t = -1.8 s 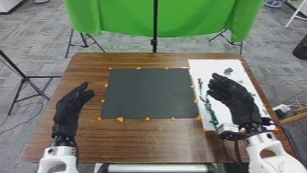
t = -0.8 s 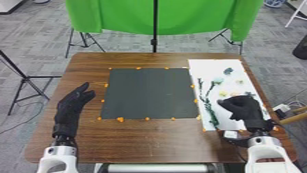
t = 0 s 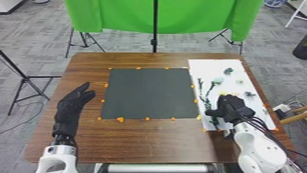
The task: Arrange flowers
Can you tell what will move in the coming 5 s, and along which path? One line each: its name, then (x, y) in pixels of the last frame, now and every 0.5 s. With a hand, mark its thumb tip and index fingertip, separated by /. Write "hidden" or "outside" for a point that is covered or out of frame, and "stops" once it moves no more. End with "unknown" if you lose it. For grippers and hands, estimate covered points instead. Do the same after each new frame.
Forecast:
leafy green sprig: (211, 112) (212, 112) (213, 112) (211, 99) (159, 97) (131, 100) (126, 105) (126, 107) (125, 106) stops
right hand: (206, 113)/(220, 99) (208, 115)/(212, 104) (212, 114)/(214, 105) (207, 101)/(210, 94) (157, 91)/(160, 84) (128, 93)/(131, 86) (122, 100)/(125, 92) (119, 98)/(125, 90) (125, 107)/(129, 96) (131, 106)/(135, 95) (145, 103)/(150, 92)

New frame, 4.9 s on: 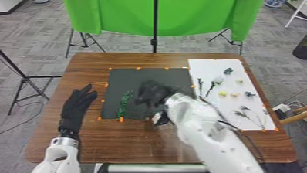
thin branching sprig with buds: (252, 116) (252, 116) (252, 116) (231, 107) (195, 92) (165, 94) (144, 105) stops
left hand: (96, 93)/(91, 85) (96, 94)/(90, 86) (95, 95)/(90, 87) (95, 95)/(90, 87) (96, 96)/(91, 87) (97, 96)/(92, 88) (99, 97)/(94, 88) (100, 97)/(95, 88) stops
right hand: (135, 102)/(140, 91) (184, 108)/(190, 97) (232, 114)/(241, 104) (228, 107)/(237, 101) (190, 93)/(197, 93) (161, 94)/(166, 95) (142, 105)/(145, 104) (138, 103)/(146, 99) (155, 92)/(165, 87) (176, 79)/(188, 73) (185, 81)/(196, 74)

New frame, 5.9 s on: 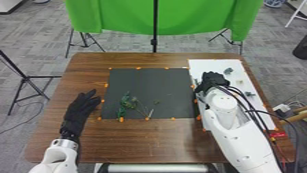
forked dark green stem: (202, 90) (201, 90) (189, 94) (177, 97) (176, 106) stops
left hand: (100, 99)/(95, 90) (100, 99)/(95, 91) (100, 99)/(95, 91) (100, 99)/(95, 90) (100, 99)/(95, 91) (101, 99)/(96, 91) (101, 99)/(96, 91) (101, 99)/(96, 91) (101, 99)/(96, 91) (101, 99)/(96, 91) (89, 97)/(84, 89)
right hand: (195, 91)/(202, 82) (196, 90)/(200, 84) (185, 93)/(188, 86) (175, 95)/(177, 88) (171, 103)/(172, 96) (173, 105)/(176, 97) (169, 101)/(177, 93) (191, 92)/(201, 82) (222, 87)/(231, 78) (219, 96)/(223, 89) (199, 84)/(201, 79)

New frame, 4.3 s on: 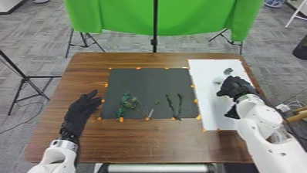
left hand: (101, 99)/(96, 91) (97, 99)/(92, 90) (82, 96)/(76, 88) (85, 93)/(79, 86) (87, 92)/(80, 85) (86, 93)/(79, 85) (84, 95)/(77, 88) (86, 97)/(79, 90) (87, 97)/(80, 90) (87, 97)/(81, 90) (89, 95)/(82, 88)
right hand: (217, 94)/(224, 87) (213, 93)/(215, 87) (177, 78)/(179, 72) (135, 90)/(135, 83) (110, 96)/(109, 88) (111, 94)/(109, 84) (181, 63)/(184, 54) (223, 84)/(230, 77) (234, 95)/(237, 89) (204, 73)/(206, 68) (153, 74)/(154, 68)

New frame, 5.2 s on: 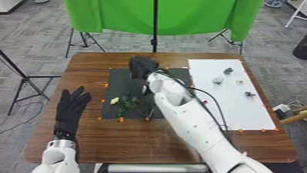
slate blue flower: (250, 94) (250, 94) (250, 94) (250, 94) (250, 94) (250, 94) (237, 88) (204, 73) (164, 72) (131, 87) (127, 97)
right hand: (132, 77)/(132, 72) (124, 84)/(122, 79) (126, 88)/(123, 83) (162, 66)/(164, 57) (199, 43)/(204, 32) (227, 70)/(236, 62) (232, 89)/(240, 83) (204, 76)/(205, 70) (167, 76)/(163, 69) (135, 90)/(130, 83) (130, 97)/(124, 90)

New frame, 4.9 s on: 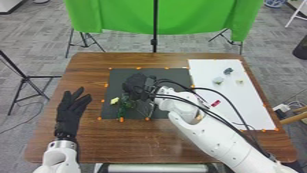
slate blue flower: (127, 96) (128, 100) (130, 101) stops
pale blue flower: (218, 81) (218, 81) (218, 81) (218, 81) (218, 81) (214, 75) (177, 67) (150, 89) (147, 97) stops
right hand: (130, 97)/(124, 90) (132, 99)/(125, 90) (137, 88)/(133, 79) (204, 54)/(211, 45) (209, 80)/(217, 73) (211, 77)/(214, 71) (177, 70)/(177, 63) (151, 93)/(149, 86) (145, 100)/(145, 93) (147, 90)/(148, 82) (221, 54)/(232, 45)

